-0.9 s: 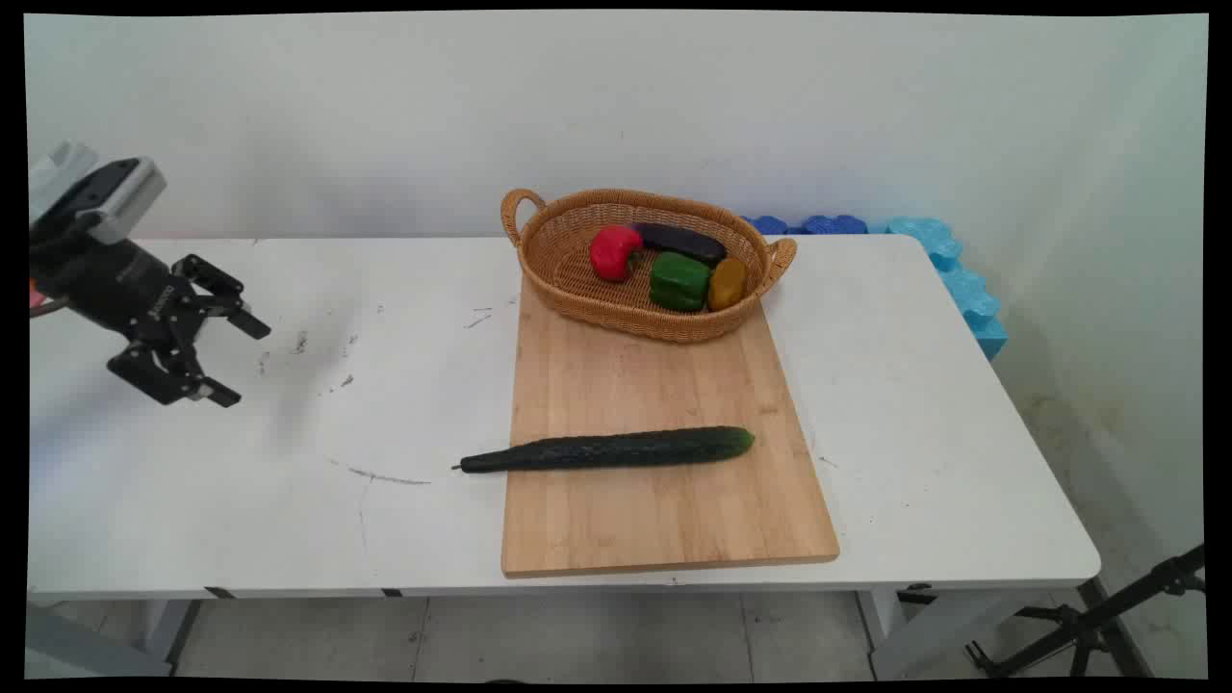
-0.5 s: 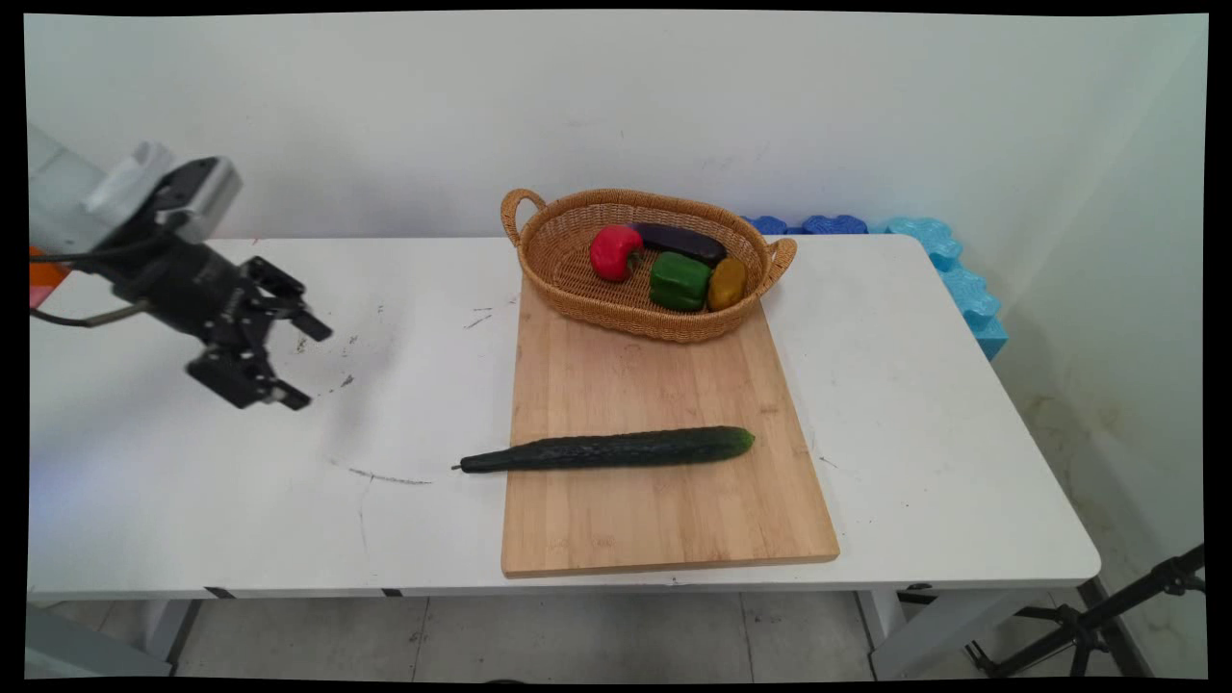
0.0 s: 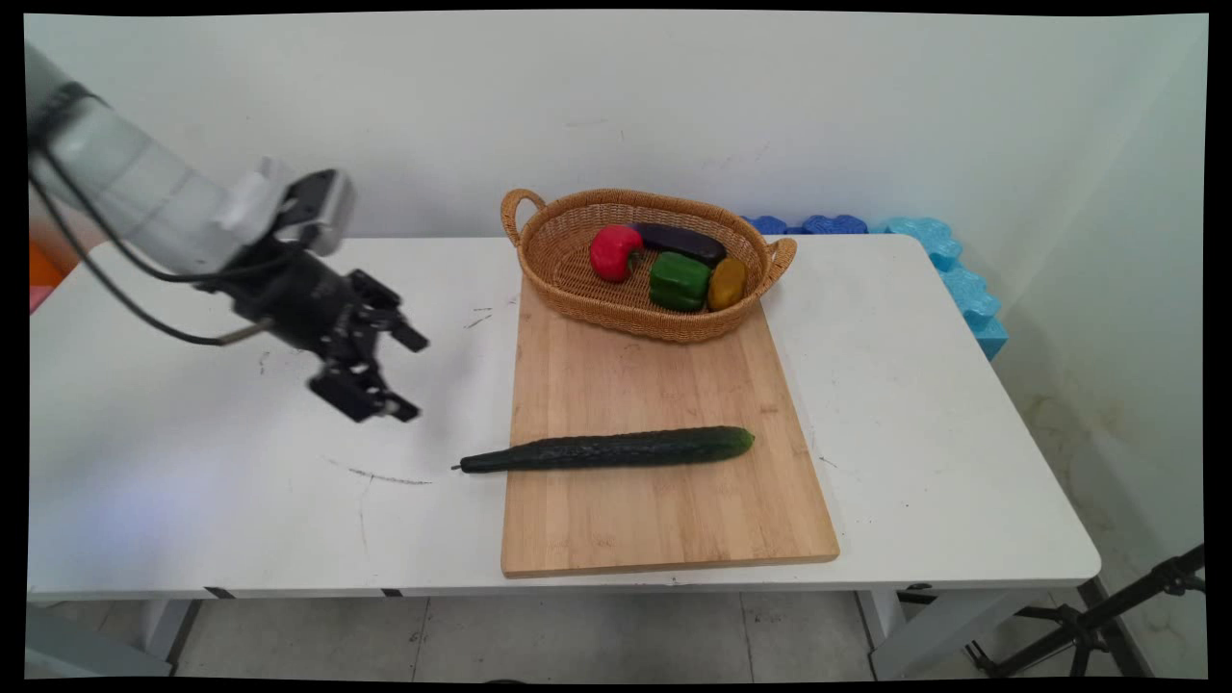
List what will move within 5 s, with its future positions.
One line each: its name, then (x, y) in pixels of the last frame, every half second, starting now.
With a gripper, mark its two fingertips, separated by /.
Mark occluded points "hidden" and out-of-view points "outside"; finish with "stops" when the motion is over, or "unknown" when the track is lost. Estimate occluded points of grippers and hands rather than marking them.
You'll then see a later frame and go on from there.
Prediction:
green cucumber: (610, 449) (610, 449) (610, 449) (610, 449) (610, 449) (610, 447) (611, 448) (625, 421) (647, 374) (662, 315) (666, 257)
robot gripper: (414, 414)/(424, 345) (518, 428)/(517, 359) (556, 444)/(553, 375) (588, 460)/(584, 391) (613, 473)/(607, 404) (615, 468)/(611, 422) (617, 464)/(613, 432) (629, 435)/(625, 405) (648, 388)/(642, 357) (662, 329)/(657, 298) (660, 268)/(658, 239)

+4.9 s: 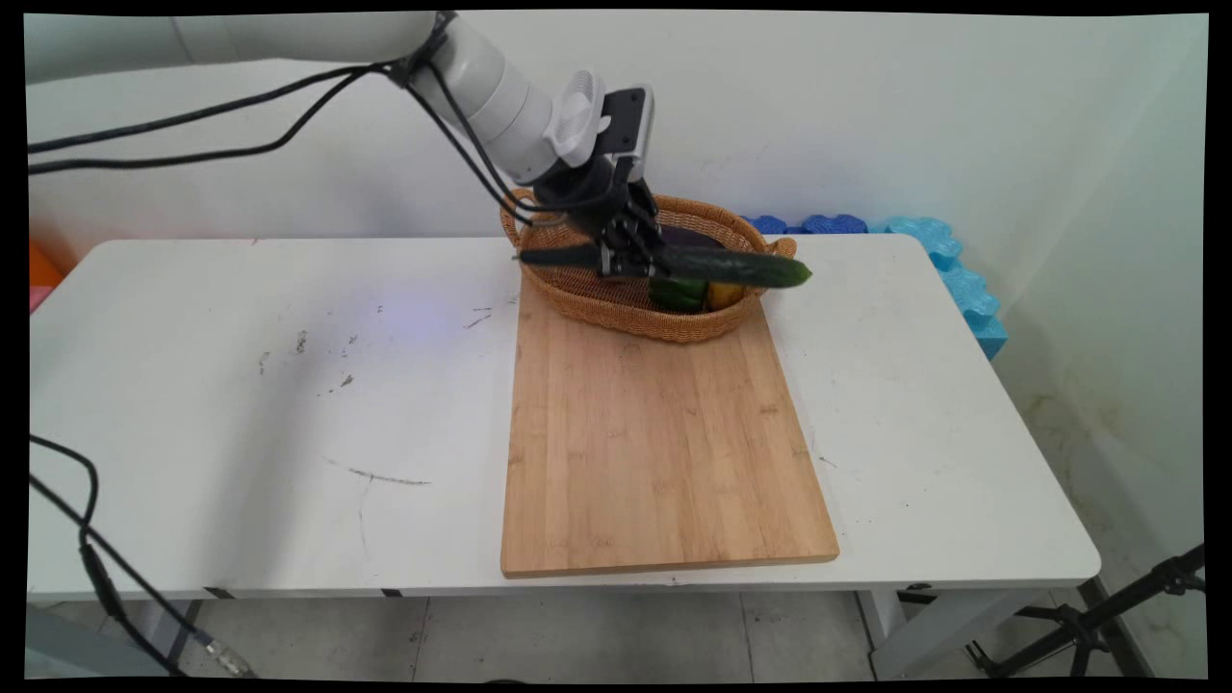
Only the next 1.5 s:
green cucumber: (666, 260) (662, 235) (658, 244) (654, 256)
robot gripper: (660, 271)/(658, 243) (655, 244)/(657, 217) (643, 250)/(655, 215) (631, 258)/(653, 214)

